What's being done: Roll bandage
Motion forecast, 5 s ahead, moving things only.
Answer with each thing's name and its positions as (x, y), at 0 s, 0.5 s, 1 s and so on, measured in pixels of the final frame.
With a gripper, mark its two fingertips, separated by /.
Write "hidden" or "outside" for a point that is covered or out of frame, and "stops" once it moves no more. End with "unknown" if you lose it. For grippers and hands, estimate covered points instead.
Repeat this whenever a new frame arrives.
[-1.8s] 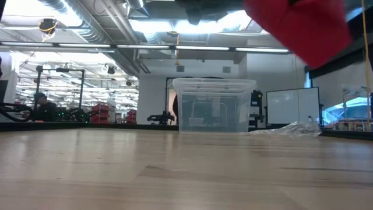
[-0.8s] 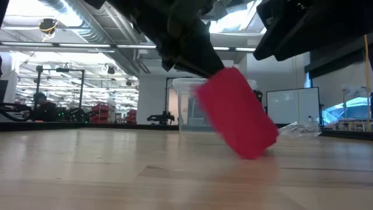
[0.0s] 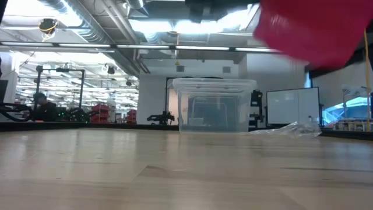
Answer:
robot's right gripper: (356, 26)/(332, 34) outside outside outside outside outside outside outside outside outside outside

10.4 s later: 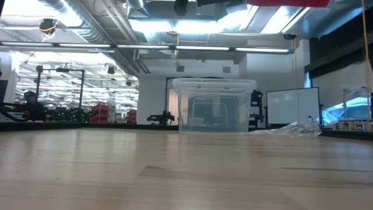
red bandage roll: (290, 0) (291, 0) (294, 0) (297, 0) (292, 5) (292, 2) (295, 0) (294, 1) (293, 1) (303, 0) (307, 1)
robot's right gripper: outside outside outside outside outside (315, 6)/outside (313, 1)/outside outside (325, 3)/outside outside outside

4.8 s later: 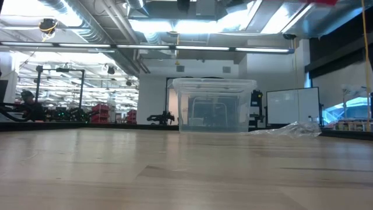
red bandage roll: (312, 0) (301, 1) (304, 2) (317, 0) (253, 71) (236, 112) (235, 128) (235, 132) stops
clear plastic bag: (290, 130) (290, 130) (290, 130) (290, 130) (290, 130) (290, 130) (290, 130) (290, 130) (290, 130) (286, 129) (281, 125)
robot's left gripper: outside outside outside outside (230, 41)/(230, 41) (213, 90)/(213, 90) (199, 106)/(202, 110) (178, 65)/(180, 64) (205, 83)/(213, 83) (206, 86)/(215, 86) (213, 75)/(222, 73)
robot's right gripper: outside outside outside outside outside (347, 47)/(319, 50) (348, 47)/(319, 51) (320, 28)/(304, 30) (286, 90)/(286, 88) (260, 129)/(262, 128) (263, 141)/(263, 141)

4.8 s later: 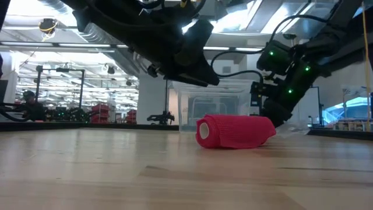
clear plastic bag: (280, 128) (284, 118) (312, 44) (304, 30) (299, 34) (302, 41) (300, 50) (287, 60) (297, 69) (306, 68) (303, 70)
robot's left gripper: (208, 84)/(217, 83) (226, 27)/(235, 21) outside outside outside outside (248, 9)/(248, 9) (246, 14)/(247, 13) (245, 9)/(249, 4) (243, 39)/(253, 31) (240, 49)/(249, 49)
robot's right gripper: (261, 142)/(262, 141) (272, 119)/(272, 119) outside outside outside outside outside outside/(264, 4) (295, 14)/(294, 14) (332, 13)/(332, 13) (334, 9)/(333, 9)

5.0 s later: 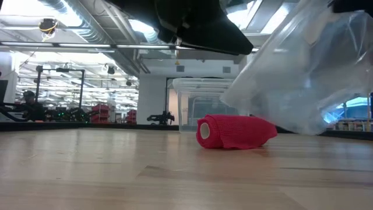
clear plastic bag: (303, 70) (301, 70) (302, 70) (308, 69) (297, 64) (252, 59) (231, 62) (230, 65) (233, 64) (223, 62) (220, 64)
robot's left gripper: (240, 49)/(249, 49) (242, 50)/(251, 48) (246, 48)/(255, 46) (261, 55)/(269, 50) (244, 41)/(244, 41) (208, 27)/(208, 27) (209, 41)/(209, 41) (209, 40)/(209, 40) (207, 43)/(207, 43) (207, 44)/(207, 44) (204, 48)/(204, 48)
robot's right gripper: (334, 9)/(333, 9) (332, 8)/(331, 8) (325, 11)/(324, 11) outside outside outside (218, 14)/(212, 8) (233, 52)/(224, 47) (219, 18)/(212, 14) (223, 52)/(216, 47) (233, 50)/(225, 47)

